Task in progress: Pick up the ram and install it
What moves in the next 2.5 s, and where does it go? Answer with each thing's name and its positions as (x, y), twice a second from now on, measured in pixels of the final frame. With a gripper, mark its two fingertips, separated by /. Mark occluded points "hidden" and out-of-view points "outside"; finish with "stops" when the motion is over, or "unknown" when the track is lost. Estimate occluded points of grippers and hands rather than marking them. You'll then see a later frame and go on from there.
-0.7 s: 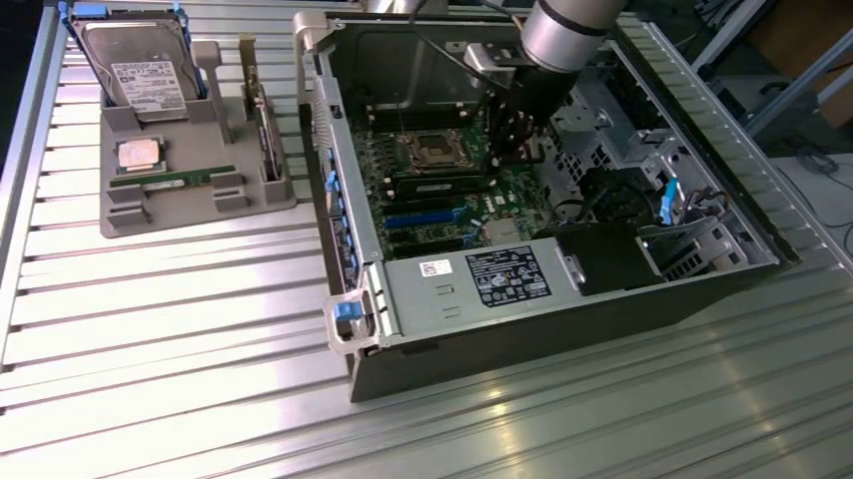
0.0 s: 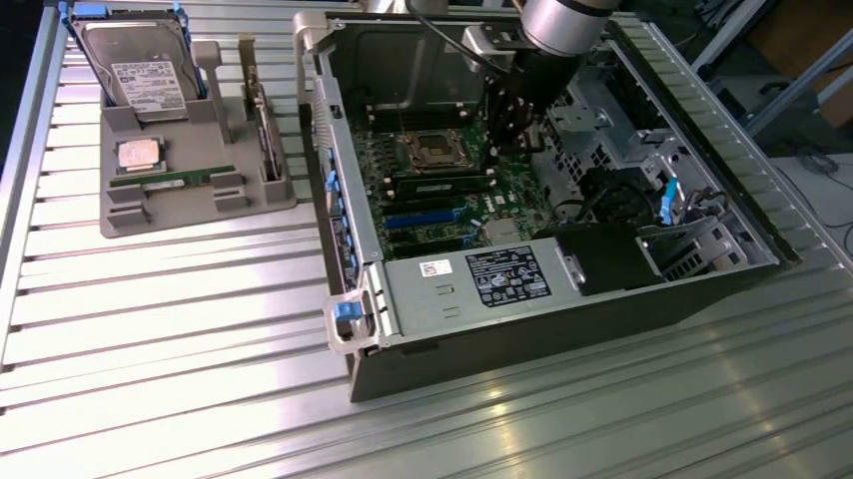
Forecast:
black robot gripper: (485, 160)/(490, 161) (463, 160)/(470, 162) (445, 165)/(451, 166) (430, 174)/(437, 176) (416, 184)/(422, 185) (401, 194)/(408, 195)

